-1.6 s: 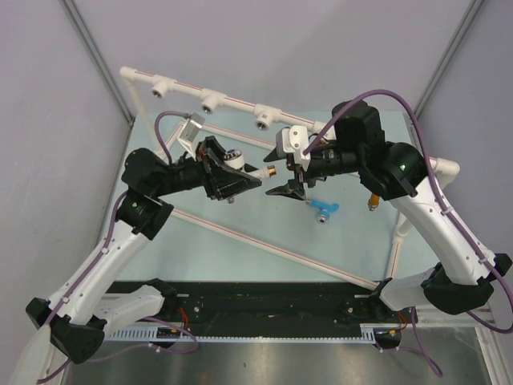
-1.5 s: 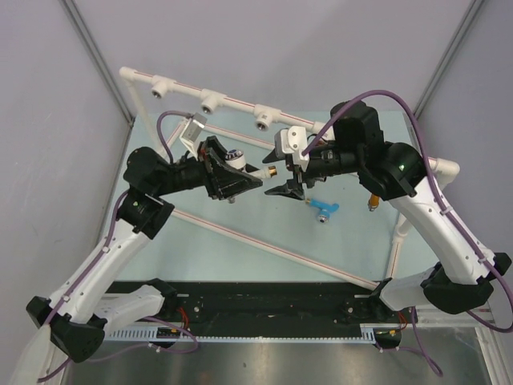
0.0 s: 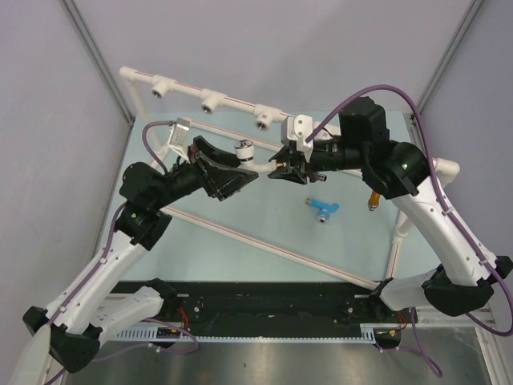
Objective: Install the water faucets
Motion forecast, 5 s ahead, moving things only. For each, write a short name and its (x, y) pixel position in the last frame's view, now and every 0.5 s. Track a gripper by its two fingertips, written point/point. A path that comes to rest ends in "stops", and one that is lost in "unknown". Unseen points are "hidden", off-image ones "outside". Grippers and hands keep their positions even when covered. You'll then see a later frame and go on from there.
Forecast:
white faucet with chrome knob: (251, 164) (242, 160) (232, 156) (233, 153) (233, 148) (230, 142) (229, 139) (231, 136) (232, 133) stops
white pipe frame with tee fittings: (281, 168) (281, 168) (281, 168) (281, 168) (280, 168) (275, 167) (272, 165) stops
robot's left gripper: (252, 160)/(257, 172) (257, 166)/(258, 169) (237, 159)/(239, 160) (237, 158)/(239, 156) (242, 152)/(244, 150) (234, 146)/(235, 144) (235, 144)/(236, 141) (237, 138)/(238, 135) (238, 135)/(239, 132) stops
robot's right gripper: (269, 172)/(270, 161) (270, 171)/(271, 160) (286, 143)/(301, 117) (295, 129)/(311, 109) (294, 126)/(299, 119) (287, 122)/(293, 114) (283, 118)/(290, 111) stops

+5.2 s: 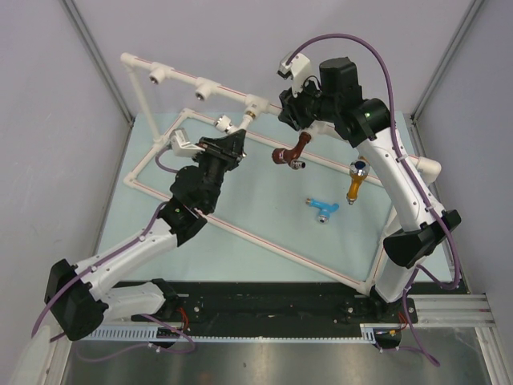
white faucet with chrome knob: (235, 131) (238, 128) (243, 124) (247, 124) (251, 124) (254, 127) (254, 130) (253, 131) (250, 134) (247, 137) (246, 139)
robot's left gripper: (239, 133)/(242, 130) (242, 130)/(246, 128) (244, 128)/(249, 127) (246, 128)/(252, 131) (246, 128)/(252, 132) (249, 128)/(253, 133) (247, 128)/(250, 133) (247, 128)/(248, 133) (246, 124)/(248, 138) (247, 122)/(250, 147) (243, 121)/(253, 148)

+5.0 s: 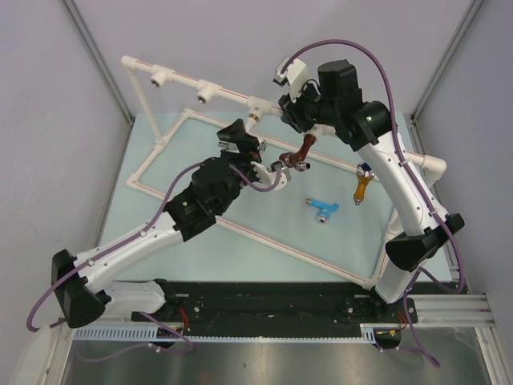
white faucet with chrome knob: (246, 139) (246, 139) (246, 139) (246, 139) (246, 138) (244, 137) (240, 139) (239, 139) (236, 138) (235, 136) (235, 134)
robot's left gripper: (242, 121)/(253, 149) (229, 127)/(260, 155) (234, 165)/(248, 157) (240, 156)/(249, 146) (239, 147)/(247, 136) (240, 147)/(250, 135) (235, 142)/(244, 131) (227, 134)/(233, 132) (232, 131)/(239, 135) (234, 131)/(248, 154) (212, 117)/(243, 145)
robot's right gripper: (283, 118)/(289, 110) (280, 122)/(290, 109) (278, 128)/(294, 109) (314, 118)/(340, 94) (330, 142)/(353, 120) (334, 136)/(338, 130) (328, 139)/(334, 131) stops

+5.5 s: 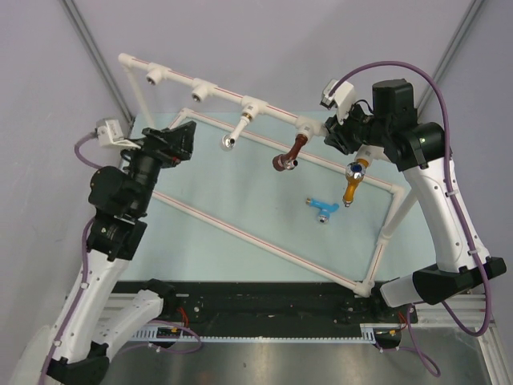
robot's left gripper: (172, 128)/(195, 121) (216, 153)/(215, 133) (231, 153)/(229, 132) (233, 143)/(230, 125) (226, 136)/(228, 126) (216, 127)/(225, 122) (217, 123)/(227, 122) (221, 114)/(237, 117) (251, 122)/(268, 130) (236, 121)/(259, 127) (205, 156)/(220, 143)

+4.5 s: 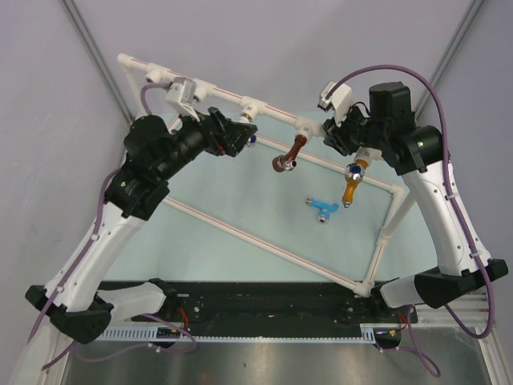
robot's left gripper: (232, 121)/(255, 126) (207, 157)/(221, 144) (222, 150)/(225, 139) (220, 138)/(221, 137) (222, 134)/(226, 135) (229, 137)/(233, 142) (210, 124)/(233, 155) (186, 134)/(215, 136) (224, 157)/(230, 139) (229, 153)/(228, 135) (232, 148)/(230, 133)

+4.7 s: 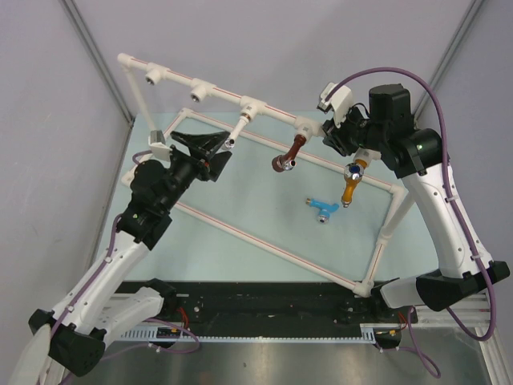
robot's left gripper: (229, 151)/(227, 133) (233, 143)/(233, 137) (233, 144)/(234, 139) (229, 145)/(235, 147) (227, 146)/(233, 152) (219, 141)/(234, 164) (195, 130)/(229, 153) (187, 141)/(198, 127) (221, 156)/(224, 136) (226, 154)/(226, 135) (223, 149)/(223, 139)

